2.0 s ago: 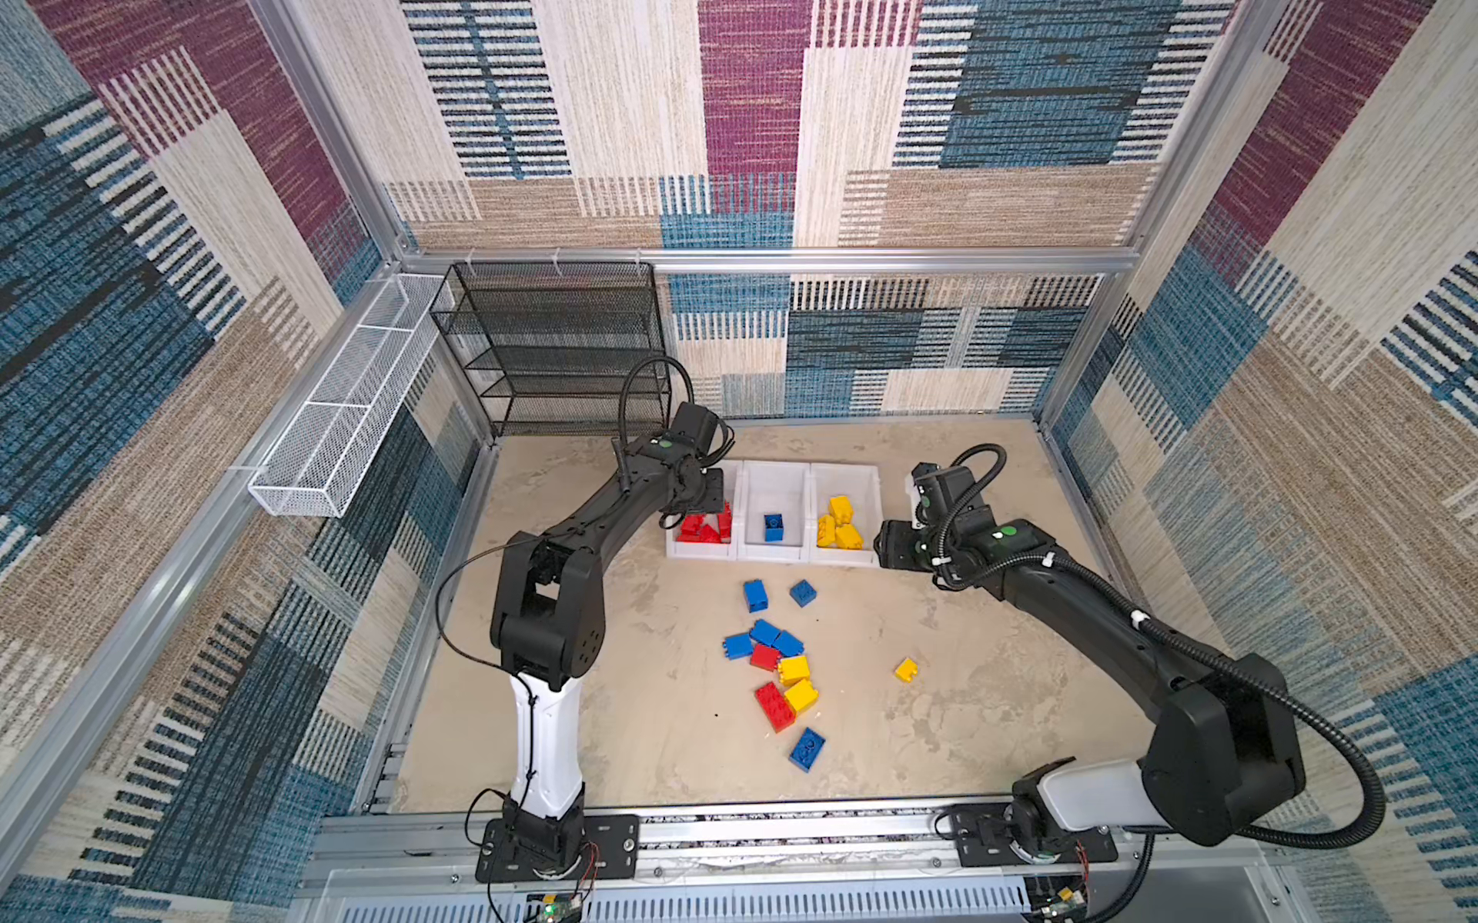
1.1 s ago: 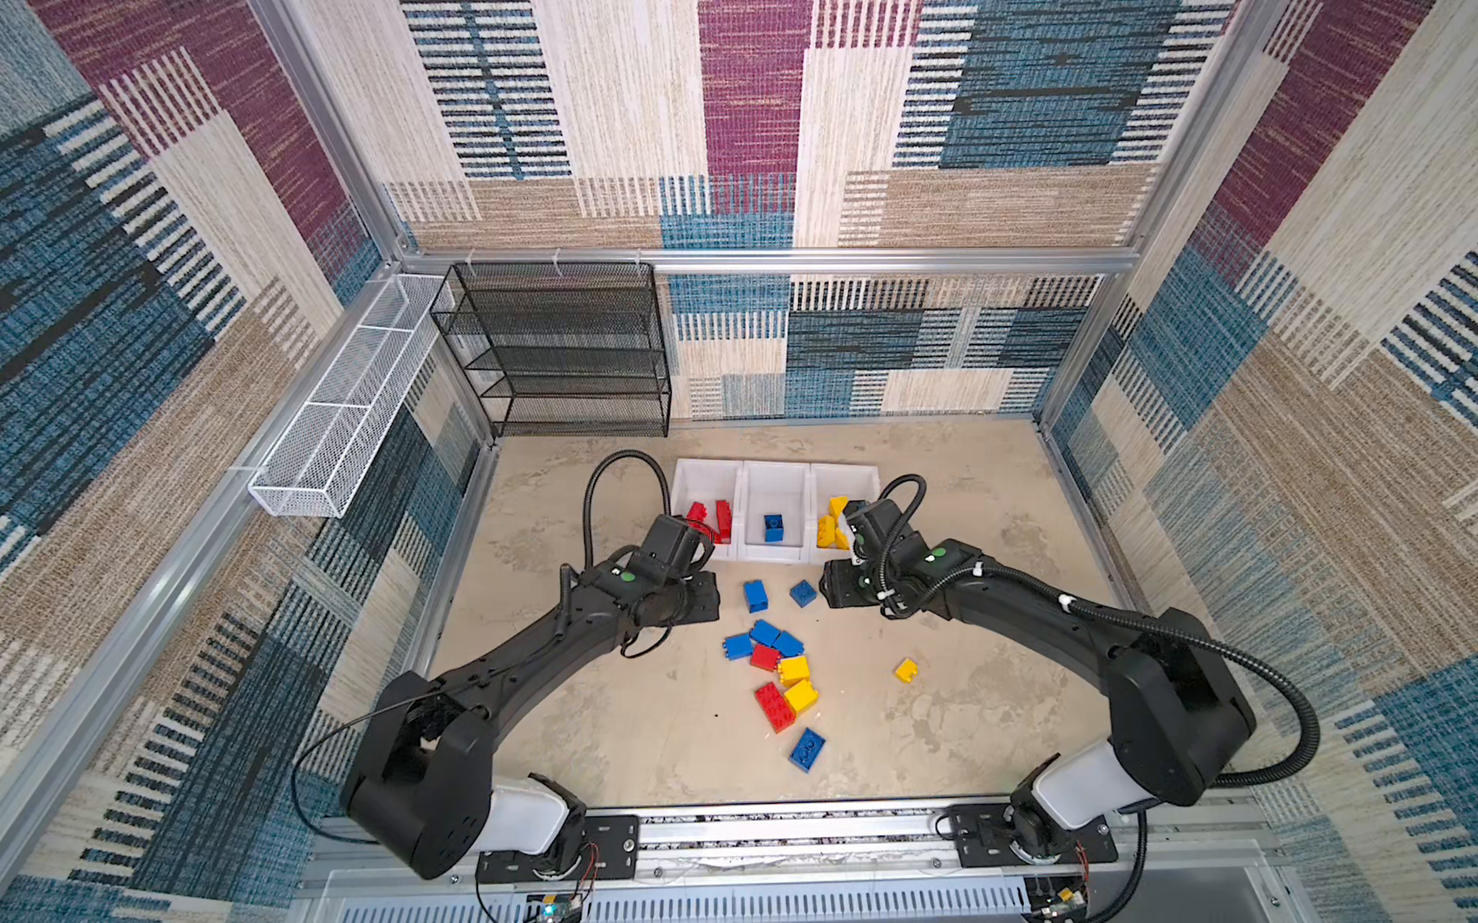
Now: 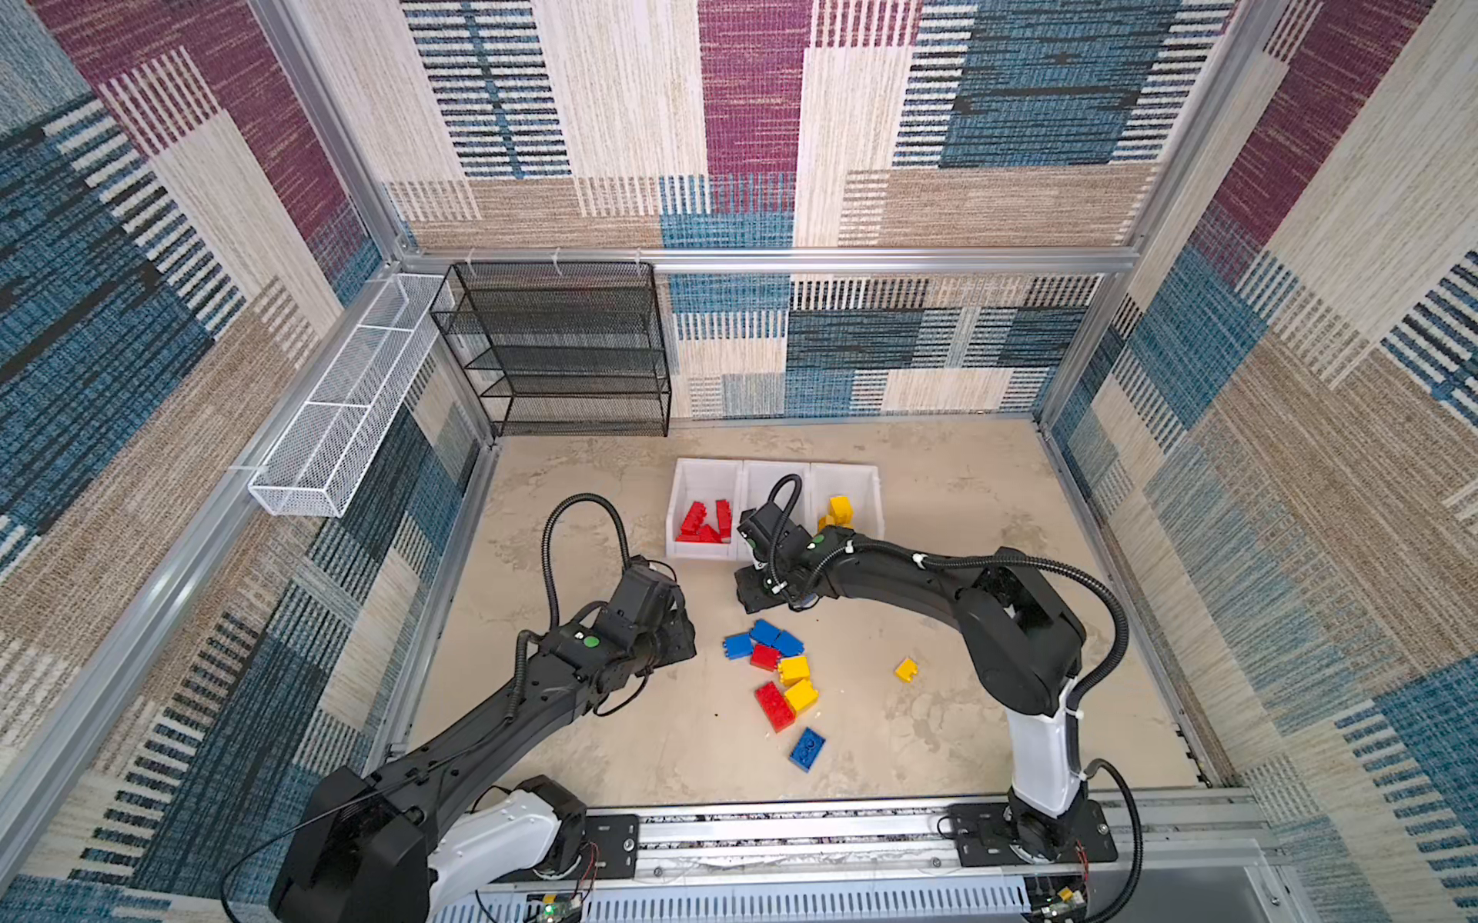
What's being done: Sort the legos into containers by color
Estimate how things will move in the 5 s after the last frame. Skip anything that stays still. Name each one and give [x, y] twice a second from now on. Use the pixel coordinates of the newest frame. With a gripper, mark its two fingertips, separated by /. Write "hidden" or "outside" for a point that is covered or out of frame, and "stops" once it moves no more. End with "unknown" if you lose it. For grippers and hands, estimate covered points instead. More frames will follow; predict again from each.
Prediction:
robot's left gripper: [662, 640]/[693, 631] [662, 642]/[692, 633] [658, 646]/[689, 637] [655, 652]/[685, 643] [655, 654]/[686, 645] [667, 650]/[699, 642] [707, 650]/[741, 646] [719, 650]/[753, 647] stops
robot's right gripper: [740, 596]/[767, 588] [746, 598]/[763, 593] [742, 528]/[759, 523] [762, 495]/[782, 491] [763, 502]/[796, 495] [782, 526]/[816, 520] [801, 548]/[836, 545] [801, 551]/[836, 549] stops

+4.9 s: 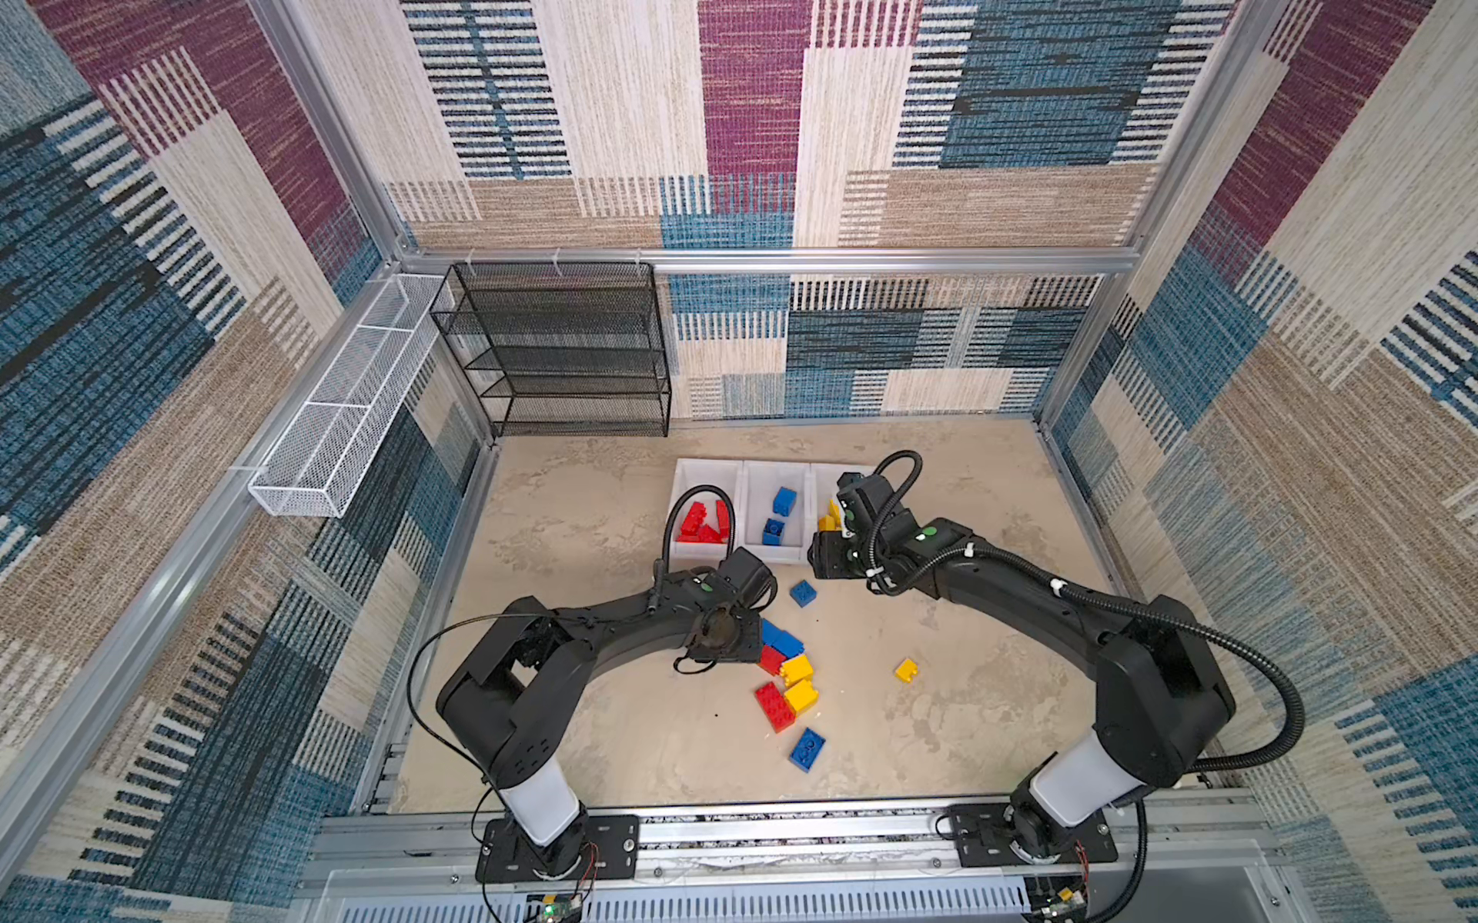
robot's left gripper: [723, 651]/[755, 650] [721, 645]/[754, 646] [725, 640]/[750, 642] [761, 532]/[785, 534] [763, 497]/[796, 500] [744, 506]/[782, 509] [701, 576]/[740, 574] [679, 610]/[718, 603] [678, 612]/[717, 604] [676, 614]/[714, 605] [670, 625]/[709, 616]
robot's right gripper: [808, 556]/[843, 556] [808, 559]/[843, 558] [808, 561]/[841, 560] [818, 552]/[852, 552] [832, 571]/[867, 572] [821, 590]/[855, 589] [793, 596]/[824, 590] [784, 593]/[810, 586] [792, 594]/[809, 589] [784, 569]/[802, 564] [770, 507]/[787, 503]

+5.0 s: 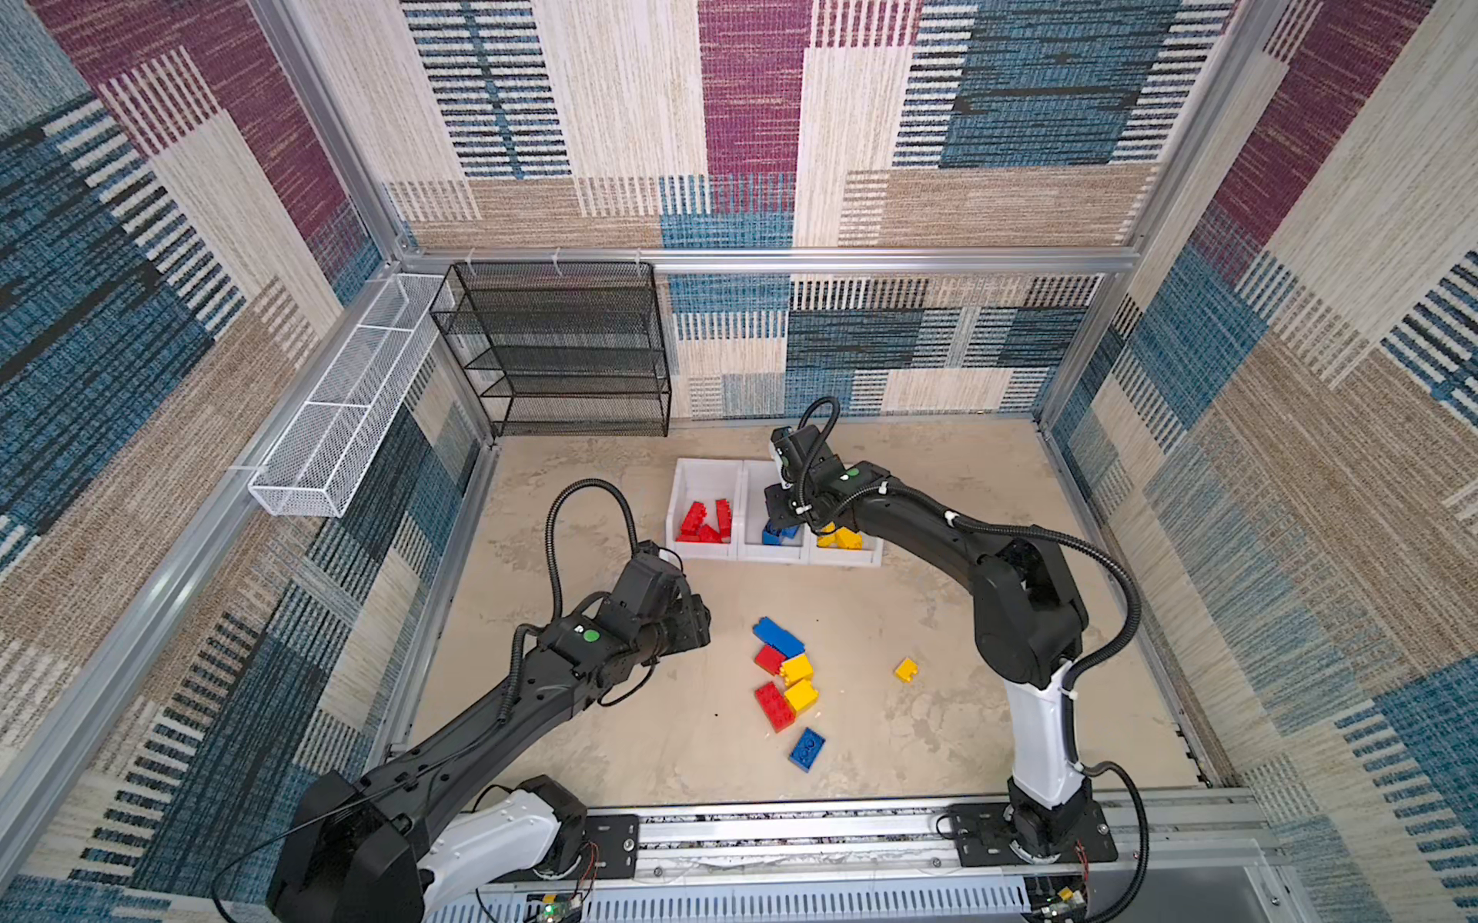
robot's left gripper: [670, 625]/[709, 616] [671, 631]/[709, 621] [678, 634]/[716, 625] [719, 641]/[758, 637] [752, 644]/[789, 640] [768, 631]/[803, 629] [776, 620]/[803, 622] [779, 618]/[797, 621] [788, 553]/[806, 555] [765, 499]/[784, 501] [752, 501]/[782, 504]
robot's right gripper: [770, 507]/[787, 503] [764, 498]/[794, 491] [776, 508]/[808, 501] [817, 550]/[849, 546] [826, 552]/[859, 550] [830, 556]/[862, 554] [834, 561]/[868, 560] [841, 555]/[873, 554] [859, 539]/[891, 540] [870, 548]/[903, 549] [869, 556]/[903, 557]

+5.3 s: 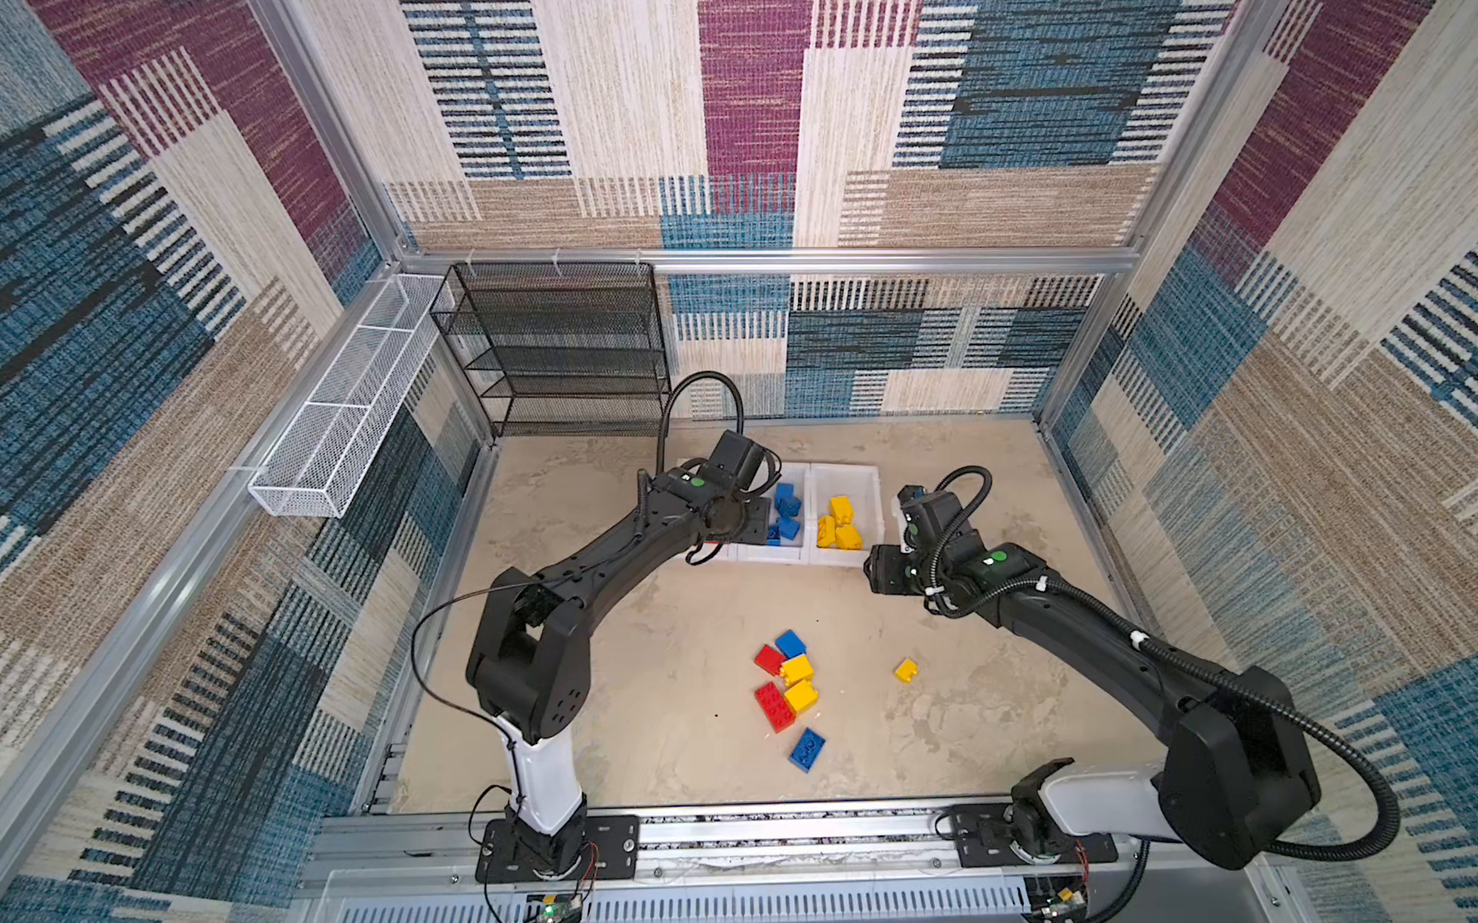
yellow lego brick: [797, 669] hidden hidden hidden hidden hidden [840, 505] stops
robot's left gripper: [732, 524]/[763, 527] [673, 601]/[706, 597] [658, 623]/[692, 615] [662, 622]/[695, 613] [664, 623]/[697, 615] [667, 630]/[700, 621] [667, 638]/[699, 629] [668, 639]/[701, 629] [690, 637]/[723, 630] [745, 644]/[779, 652] [759, 653]/[790, 670]
robot's right gripper: [865, 568]/[898, 569] [806, 627]/[837, 621] [778, 663]/[808, 653] [787, 679]/[811, 670] [807, 650]/[830, 644] [846, 523]/[869, 522] [842, 503]/[864, 502] [837, 498]/[871, 498] [842, 499]/[875, 499] [855, 521]/[889, 523] [861, 524]/[897, 526]

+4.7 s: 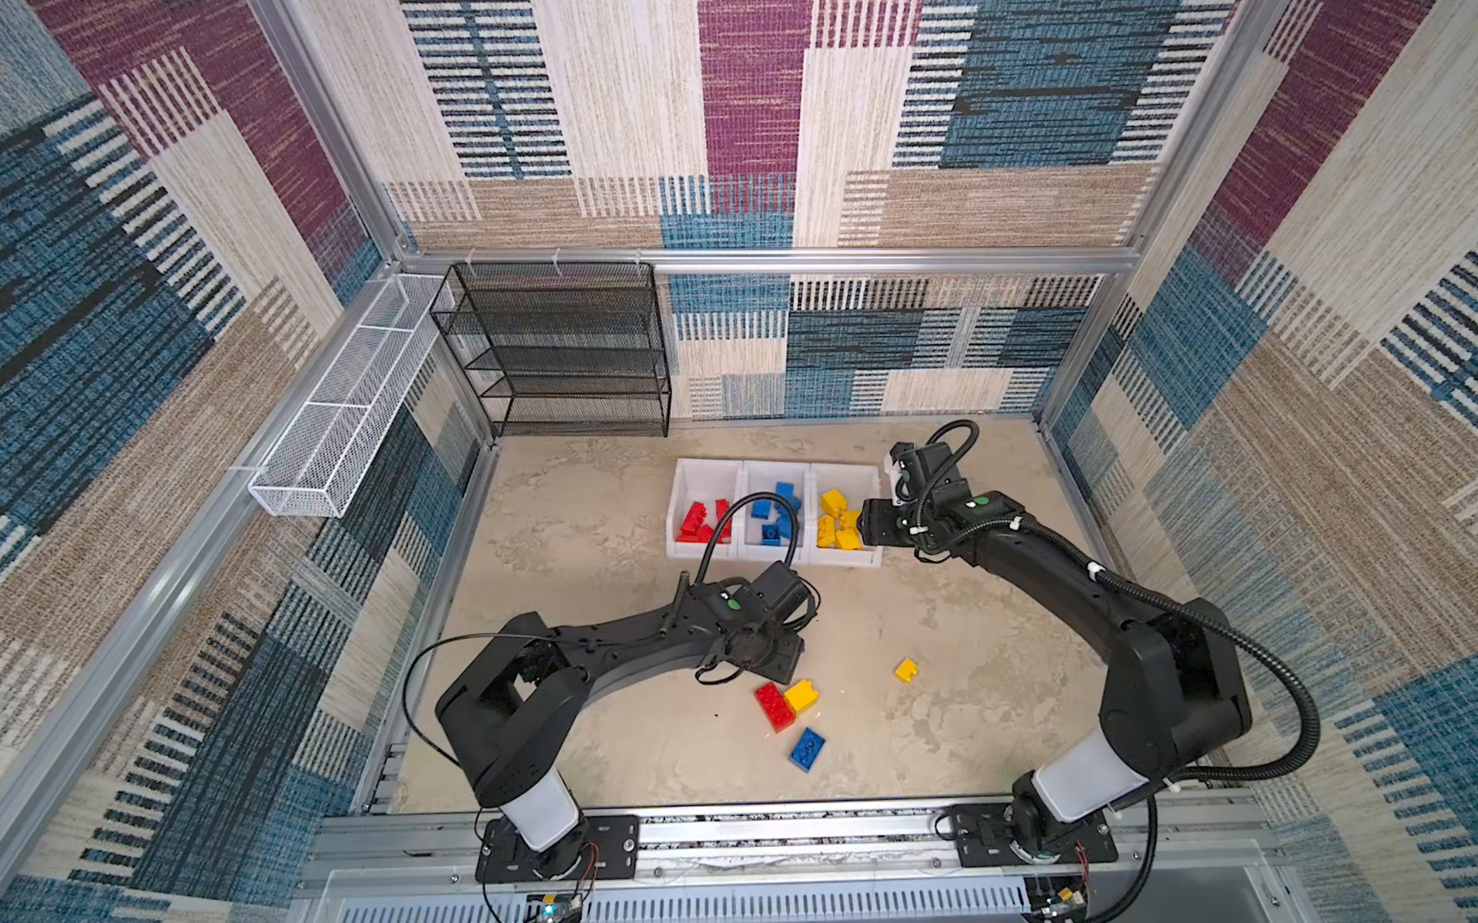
robot's left gripper: [760, 652]/[792, 664] [758, 651]/[788, 669] [761, 657]/[780, 669] [765, 652]/[772, 657] [737, 533]/[745, 535] [713, 510]/[722, 512] [700, 511]/[720, 515] [690, 505]/[711, 508] [659, 554]/[682, 554] [653, 580]/[678, 576] [651, 590]/[676, 585]
robot's right gripper: [858, 523]/[893, 525] [863, 526]/[898, 528] [864, 526]/[899, 528] [864, 530]/[899, 532] [865, 531]/[900, 533] [872, 537]/[908, 540] [873, 537]/[910, 540] [873, 542]/[908, 545] [801, 606]/[834, 599] [774, 643]/[803, 632] [780, 645]/[798, 638]

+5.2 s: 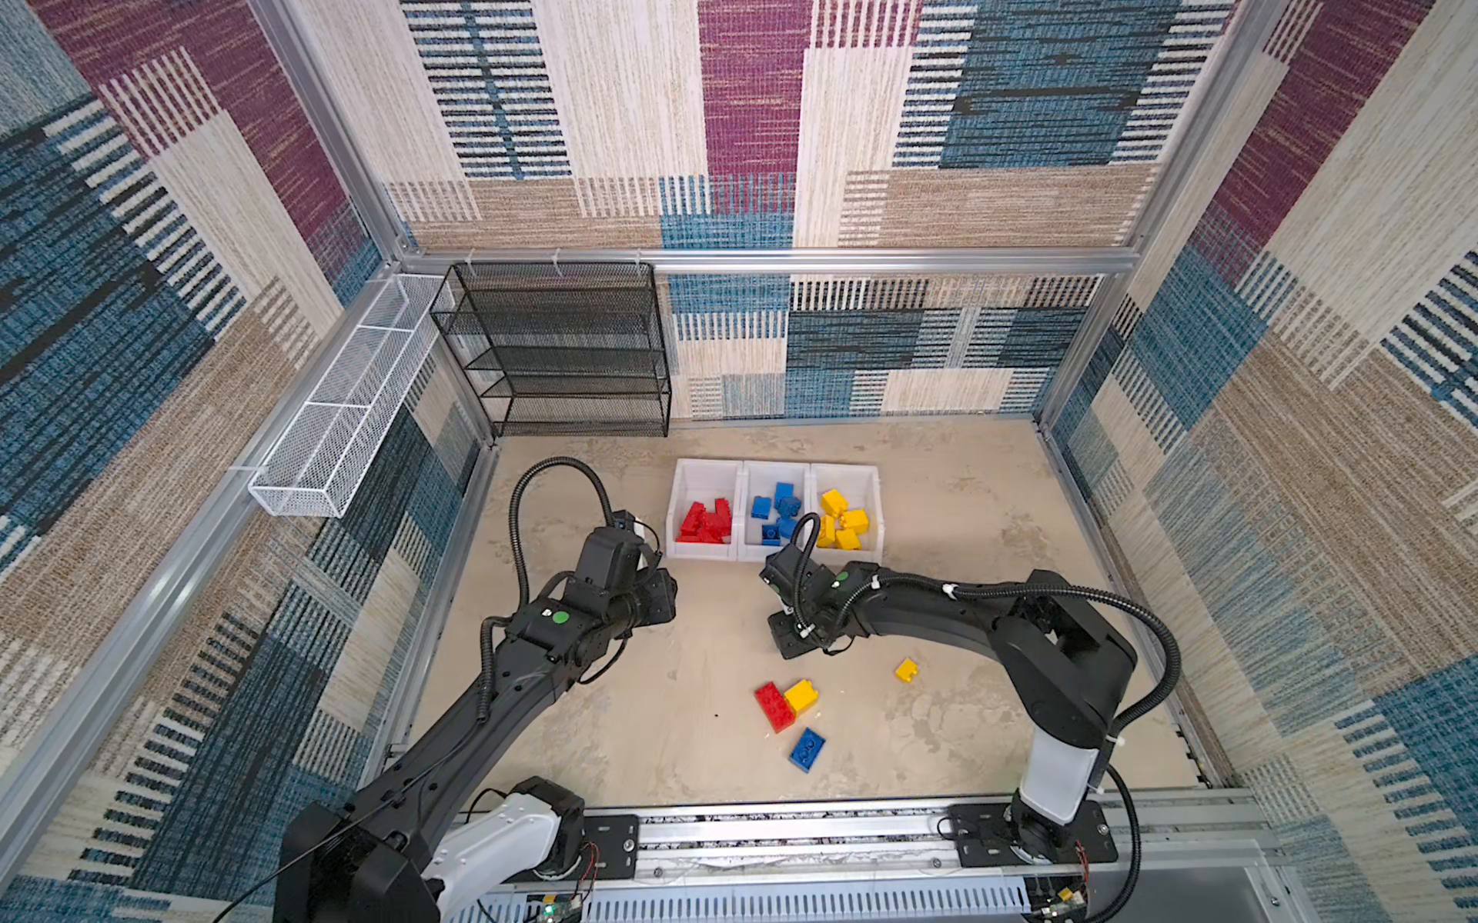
robot's left gripper: [650, 590]/[675, 586] [651, 607]/[676, 601] [652, 623]/[676, 616] [654, 625]/[678, 617] [681, 634]/[707, 630] [730, 670]/[759, 673] [745, 703]/[778, 702] [757, 698]/[789, 696] [765, 699]/[794, 701] [766, 701]/[786, 704] [758, 675]/[778, 678]
robot's right gripper: [780, 641]/[797, 634] [764, 508]/[781, 504] [760, 499]/[792, 491] [761, 499]/[793, 491] [774, 507]/[807, 499] [815, 552]/[850, 546] [830, 574]/[866, 568] stops

